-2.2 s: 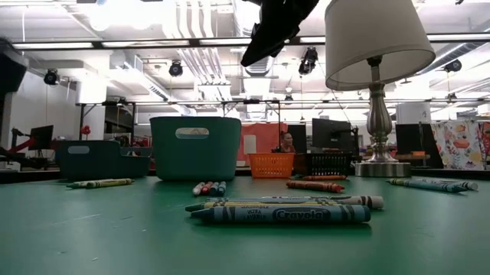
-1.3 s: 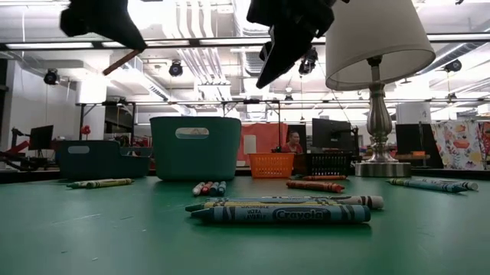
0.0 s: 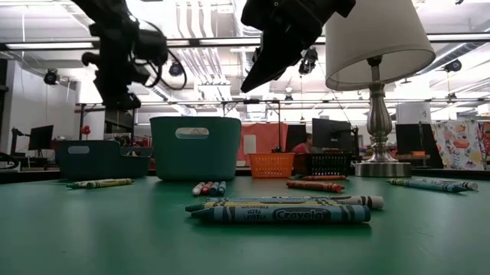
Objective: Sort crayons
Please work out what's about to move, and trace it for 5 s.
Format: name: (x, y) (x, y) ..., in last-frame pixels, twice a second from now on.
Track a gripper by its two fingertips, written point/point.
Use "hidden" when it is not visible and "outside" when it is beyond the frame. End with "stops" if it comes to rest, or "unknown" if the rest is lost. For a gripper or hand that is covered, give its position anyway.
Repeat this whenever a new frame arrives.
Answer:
red-orange crayon: (112, 109) (117, 133) (124, 139) hidden hidden hidden hidden hidden hidden hidden hidden
large teal basket: (195, 148) (195, 148) (195, 148) (199, 148) (205, 148) stops
robot's left gripper: (108, 108)/(108, 108) (108, 125)/(109, 126) (114, 131)/(115, 132) (122, 140)/(123, 141) (134, 144)/(135, 145) (134, 143)/(136, 145) (135, 123)/(140, 126) (164, 77)/(169, 77) (199, 35)/(201, 34) (205, 48)/(207, 48) (206, 49)/(208, 49)
robot's right gripper: (246, 86)/(244, 90) (244, 86)/(243, 89) (243, 85)/(241, 88) (243, 85)/(241, 88) (243, 85)/(241, 88) (243, 85)/(241, 88) (259, 77)/(259, 82) (328, 107)/(330, 112) (416, 135)/(414, 137) (442, 153)/(448, 154) (437, 178)/(444, 176)

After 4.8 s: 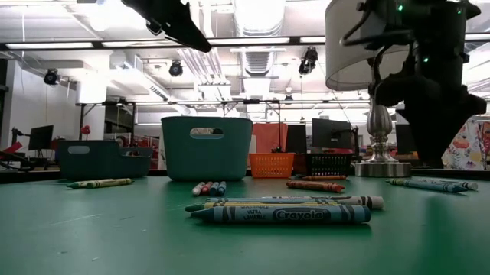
gray crayon: (448, 184) (455, 184) (447, 176) (354, 132) (313, 132) (316, 145) hidden hidden hidden hidden hidden
robot's left gripper: (206, 50)/(208, 49) (206, 49)/(208, 49) (207, 47)/(210, 46) (208, 46)/(211, 45) (205, 50)/(209, 48) (205, 52)/(208, 50) (171, 81)/(175, 79) (106, 100)/(111, 95) outside outside (8, 147)/(15, 147)
robot's right gripper: (430, 161)/(437, 161) (443, 192)/(448, 189) (437, 180)/(437, 180) (328, 116)/(329, 116) (304, 135)/(305, 135) (304, 142)/(308, 141) (295, 129)/(305, 129) (280, 104)/(288, 105) stops

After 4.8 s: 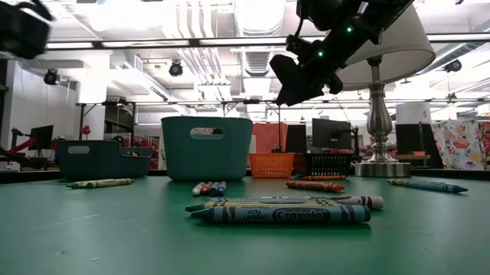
green crayon: (92, 184) (92, 184) (92, 184) (92, 184) (83, 184) (80, 179) (160, 70) (192, 36) (207, 75) (214, 112) hidden
robot's left gripper: outside (72, 155)/(76, 156) (102, 173)/(108, 173) (100, 182)/(107, 183) (100, 185)/(104, 186) (102, 183)/(102, 183) (189, 61)/(189, 61) (199, 12)/(199, 12) (215, 70)/(215, 70) (219, 125)/(219, 125) (213, 133)/(214, 134)
robot's right gripper: (278, 104)/(287, 104) (278, 103)/(287, 104) (278, 103)/(286, 104) (278, 104)/(287, 105) (278, 104)/(287, 105) (280, 106)/(289, 107) (251, 92)/(257, 97) (223, 61)/(226, 69) (232, 65)/(234, 71) (238, 76)/(240, 82) (238, 74)/(240, 80)

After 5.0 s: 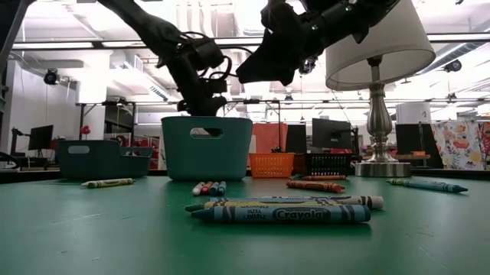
blue crayon: (433, 186) (433, 186) (433, 186) (433, 186) (433, 186) (433, 186) (433, 186) (433, 186) (422, 186) (409, 186) (312, 128)
robot's left gripper: (213, 133)/(214, 134) (220, 98)/(222, 97) (209, 47)/(210, 43) (205, 42)/(206, 39) (206, 37)/(207, 34) (210, 46)/(210, 43) (211, 45)/(212, 42) (212, 42)/(212, 39) (212, 40)/(213, 37) stops
robot's right gripper: (238, 74)/(240, 80) (262, 92)/(266, 100) (352, 127)/(357, 130) (408, 131)/(418, 132) (441, 153)/(459, 154) (429, 164)/(447, 166) (435, 177)/(452, 178) (445, 189)/(462, 188) (444, 204)/(456, 203) (438, 194)/(439, 194) (320, 132)/(320, 132)

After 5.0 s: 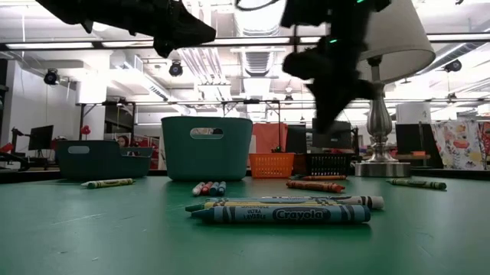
blue crayon: (312, 128) (274, 134) (268, 147) hidden hidden hidden hidden hidden hidden hidden hidden
robot's left gripper: (212, 37)/(213, 34) (209, 29)/(210, 25) (209, 31)/(210, 28) (209, 30)/(210, 25) (207, 22)/(207, 15) (186, 27)/(186, 18) (55, 50)/(59, 34) outside outside outside outside
robot's right gripper: (320, 132)/(320, 132) (281, 137)/(282, 137) (276, 150)/(276, 150) (276, 152)/(279, 151) (268, 134)/(275, 134) (255, 87)/(260, 89) (247, 68)/(250, 71) (249, 61)/(251, 66) (241, 53)/(245, 58) (245, 61)/(248, 67) (240, 57)/(243, 63)

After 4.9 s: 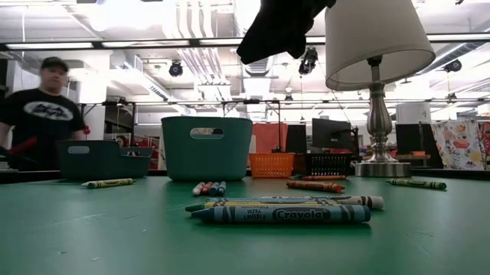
dark crayon: hidden hidden hidden hidden hidden (17, 87) hidden (175, 0) (179, 1) (186, 1) (192, 0)
robot's left gripper: outside outside outside outside outside (65, 40)/(65, 40) outside outside outside outside outside
robot's right gripper: (241, 55)/(244, 62) (238, 81)/(241, 85) (235, 79)/(238, 83) (234, 78)/(237, 82) (234, 78)/(237, 82) (222, 65)/(224, 70) outside outside outside outside outside

